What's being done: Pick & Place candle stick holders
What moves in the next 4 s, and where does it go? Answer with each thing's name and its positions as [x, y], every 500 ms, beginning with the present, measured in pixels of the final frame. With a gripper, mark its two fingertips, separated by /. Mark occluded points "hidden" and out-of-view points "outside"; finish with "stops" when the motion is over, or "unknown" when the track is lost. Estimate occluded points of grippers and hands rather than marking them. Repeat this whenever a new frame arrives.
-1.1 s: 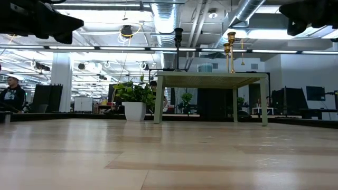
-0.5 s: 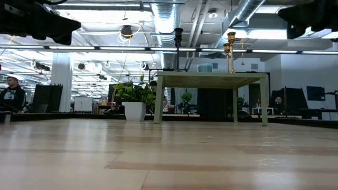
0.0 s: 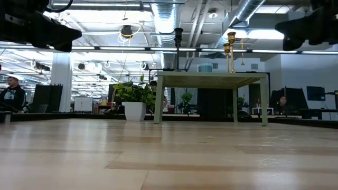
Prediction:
robot's left gripper: [80, 34]/[80, 34] [80, 34]/[80, 34] [81, 38]/[81, 38] [73, 38]/[72, 38] [59, 40]/[58, 40] [59, 39]/[58, 39] [45, 43]/[45, 43] [42, 62]/[42, 62] [40, 74]/[39, 74]
robot's right gripper: [276, 27]/[276, 27] [287, 31]/[287, 31] [292, 31]/[292, 31] [292, 31]/[292, 31] [283, 36]/[283, 36] stops

